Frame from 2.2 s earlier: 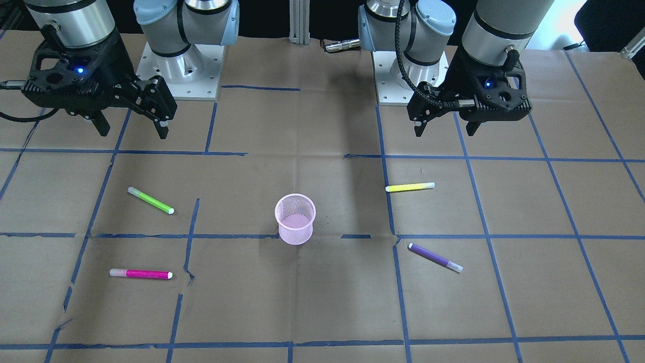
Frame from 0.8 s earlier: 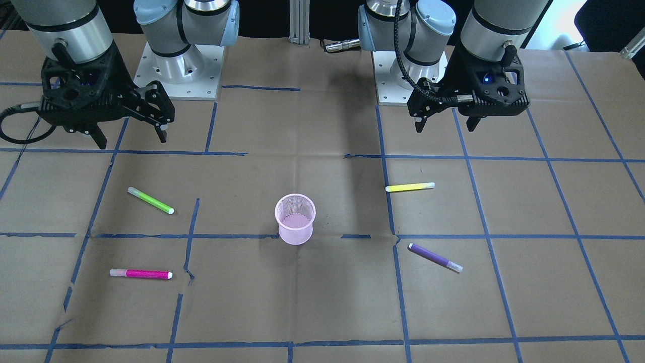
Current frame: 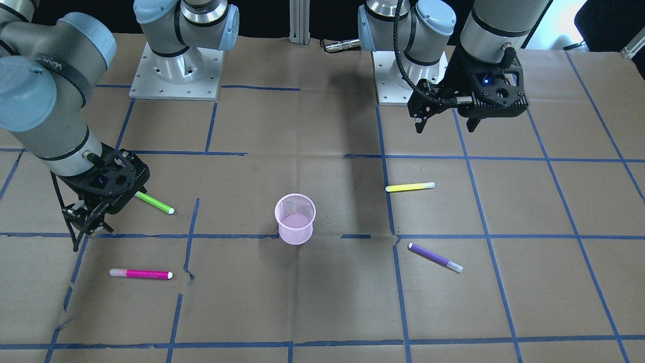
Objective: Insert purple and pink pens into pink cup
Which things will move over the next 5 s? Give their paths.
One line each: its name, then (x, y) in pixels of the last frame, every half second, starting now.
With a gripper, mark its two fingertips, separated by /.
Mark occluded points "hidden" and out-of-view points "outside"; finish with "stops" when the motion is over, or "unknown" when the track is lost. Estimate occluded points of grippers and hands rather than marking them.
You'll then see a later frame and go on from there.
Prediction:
robot's left gripper: (466, 130)/(419, 131) (472, 129)/(426, 131) (485, 134)/(444, 147) (493, 152)/(463, 177) (490, 164)/(473, 197) (479, 201)/(468, 237) (458, 235)/(448, 270) (442, 241)/(432, 275) stops
robot's right gripper: (143, 192)/(111, 226) (146, 212)/(121, 249) (158, 236)/(142, 273) (161, 258)/(147, 295) (164, 264)/(153, 298) (163, 269)/(156, 290) (164, 269)/(158, 288) (163, 273)/(159, 284) (162, 274)/(159, 285) stops

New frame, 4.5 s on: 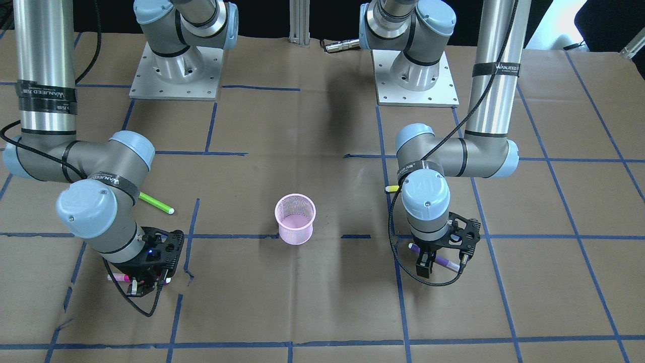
pink pen: (139, 278) (137, 278) (183, 252) (236, 222) (284, 195) (297, 193) (302, 197) (306, 200) (306, 199) (304, 203) (302, 209)
purple pen: (435, 258) (435, 258) (435, 258) (435, 258) (435, 258) (438, 257) (440, 255) (444, 246) (453, 212) (453, 175) (449, 152)
robot's left gripper: (437, 237)/(428, 270) (438, 241)/(430, 273) (437, 240)/(428, 271) (438, 241)/(430, 271) (437, 247)/(432, 267) (436, 253)/(433, 261) (437, 253)/(435, 259) (448, 242)/(446, 248) (455, 206)/(452, 212) (453, 162)/(450, 168) (448, 149)/(445, 155)
robot's right gripper: (162, 275)/(159, 284) (158, 276)/(156, 284) (201, 252)/(198, 259) (276, 198)/(274, 205) (306, 175)/(306, 181) (310, 173)/(310, 179) (318, 178)/(319, 184) (321, 184)/(321, 190) (320, 184)/(320, 190) (319, 185)/(319, 191) (317, 200)/(317, 207)

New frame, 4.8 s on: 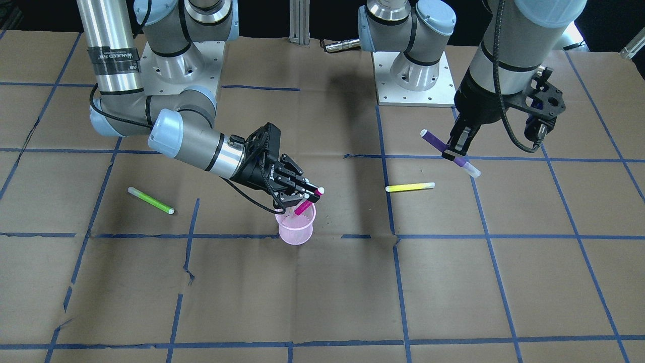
purple pen: (450, 153) (448, 151) (446, 148) (440, 148) (431, 149) (404, 155) (315, 179) (271, 190) (277, 194) (283, 198) (290, 210)
robot's left gripper: (450, 150)/(447, 157) (444, 148)/(442, 155) (443, 146)/(443, 154) (442, 145)/(444, 152) (422, 148)/(425, 155) (365, 159)/(367, 167) (295, 182)/(296, 190) (267, 185)/(268, 192) (272, 190)/(272, 197) (280, 193)/(280, 200) (286, 192)/(287, 207)
robot's right gripper: (318, 194)/(318, 200) (315, 199)/(314, 213) (303, 185)/(297, 219) (265, 157)/(247, 197) (194, 152)/(148, 177) (143, 132)/(90, 128) (161, 127)/(110, 120) (165, 130)/(114, 124) (165, 131)/(115, 123) (164, 131)/(114, 123) (156, 132)/(104, 123)

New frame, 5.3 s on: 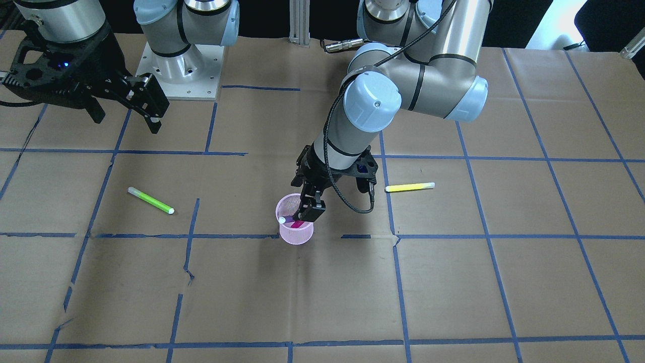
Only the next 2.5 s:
robot's left gripper: (300, 188)/(301, 219) (364, 177)/(353, 207) (424, 163)/(392, 182) (437, 159)/(392, 163) (444, 138)/(399, 134) (463, 121)/(416, 119)

